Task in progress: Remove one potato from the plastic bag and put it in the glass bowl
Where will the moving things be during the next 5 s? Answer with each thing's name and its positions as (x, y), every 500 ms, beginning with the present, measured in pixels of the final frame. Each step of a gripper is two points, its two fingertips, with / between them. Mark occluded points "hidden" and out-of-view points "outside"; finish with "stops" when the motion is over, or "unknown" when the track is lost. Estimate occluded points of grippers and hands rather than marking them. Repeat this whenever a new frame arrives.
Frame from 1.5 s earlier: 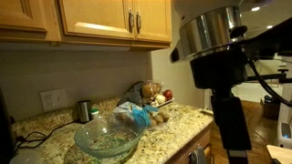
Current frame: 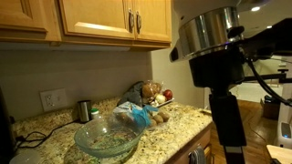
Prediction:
gripper: (226, 134)/(235, 162) (225, 132)/(232, 161) (208, 119)/(203, 139) (198, 103)/(186, 117) (195, 90)/(181, 98) (195, 83)/(180, 89) (194, 85)/(179, 91) (191, 87)/(175, 93) (192, 87)/(176, 91) (183, 89)/(168, 90) (176, 94)/(162, 95)

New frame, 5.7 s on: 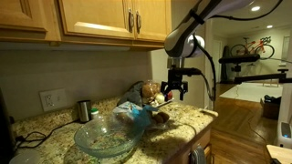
gripper: (181, 100)/(167, 101) (183, 100)/(170, 101) (184, 99)/(171, 101) (183, 100)/(169, 102) (178, 104)/(165, 106) (170, 108)/(157, 109) (168, 112)/(156, 114) (167, 114)/(155, 116) stops

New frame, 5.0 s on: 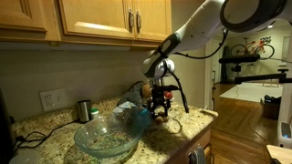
brown potato: (159, 119) (159, 119) (159, 119) (160, 119) (160, 119) (160, 119) (160, 118) (161, 118) (162, 113) (160, 107) (158, 103)
gripper: (166, 116)/(155, 118) (163, 117)/(158, 118) (163, 116)/(158, 117) (167, 118)/(156, 120) (166, 117)/(156, 120) (165, 119)/(157, 121) (165, 120)/(158, 121) (165, 118)/(158, 120) (167, 111)/(161, 114) (166, 103)/(159, 105) (162, 102)/(157, 103)

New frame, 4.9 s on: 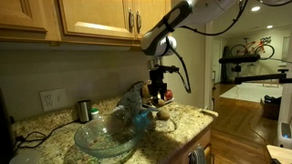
brown potato: (158, 102) (154, 104) (148, 105) (142, 106) (138, 109) (136, 111) (133, 115) (129, 121) (121, 128) (110, 139) (122, 136)
gripper: (163, 102)/(157, 103) (159, 103)/(154, 105) (152, 104)/(148, 106) (146, 104)/(143, 107) (142, 107)/(139, 110) (141, 109)/(139, 112) (137, 113)/(135, 116) (133, 119)/(131, 122) (131, 119)/(129, 123) (133, 112)/(130, 118) (134, 112)/(130, 118)

